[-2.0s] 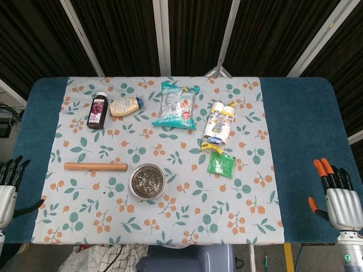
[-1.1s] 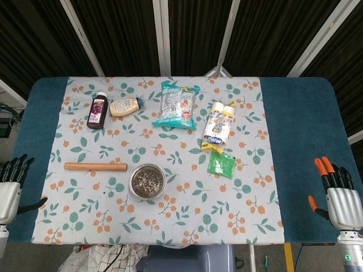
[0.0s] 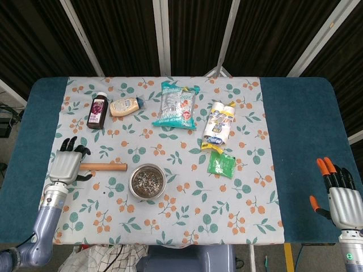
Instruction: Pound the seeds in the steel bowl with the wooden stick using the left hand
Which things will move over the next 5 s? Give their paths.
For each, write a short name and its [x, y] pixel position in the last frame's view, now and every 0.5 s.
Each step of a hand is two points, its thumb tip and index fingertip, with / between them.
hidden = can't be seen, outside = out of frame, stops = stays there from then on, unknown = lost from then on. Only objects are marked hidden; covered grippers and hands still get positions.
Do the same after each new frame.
wooden stick: [95, 167] [95, 167] [95, 167] [95, 167] [95, 166] [98, 180] [96, 173] [102, 165] [126, 161] [144, 163] [153, 167]
left hand: [91, 175]/[90, 154] [106, 172]/[104, 155] [114, 173]/[112, 157] [119, 171]/[117, 159] [122, 170]/[120, 162] [125, 168]/[120, 162] [125, 163]/[119, 156] [126, 157]/[120, 149] [147, 155]/[138, 147] [159, 158]/[152, 150] [164, 163]/[157, 153]

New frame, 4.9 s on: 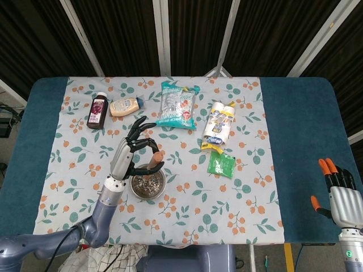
wooden stick: [153, 167] [155, 169] [155, 172] [152, 175] [150, 176] [152, 175] [153, 173] [150, 176] [149, 178] [148, 173] [134, 162]
left hand: [163, 162]/[157, 153] [164, 164]/[159, 155] [164, 171]/[159, 162] [161, 171]/[155, 162] [157, 172]/[152, 163] [160, 172]/[155, 163] [162, 171]/[157, 162] [158, 173]/[153, 164] [155, 174]/[150, 165] [156, 173]/[151, 163] [146, 162]/[140, 154]

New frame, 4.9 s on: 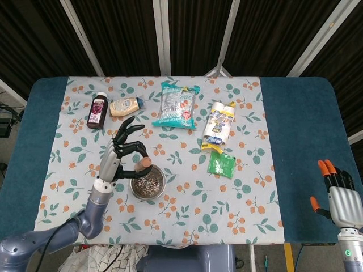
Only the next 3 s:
wooden stick: [142, 165] [101, 152] [78, 163] [81, 178] [84, 185] [89, 176] [92, 170]
left hand: [151, 165]/[146, 158] [123, 149]/[114, 141] [104, 159]/[98, 151] [108, 176]/[104, 167] [110, 187]/[109, 178] [108, 188]/[111, 175] [105, 187]/[111, 169]

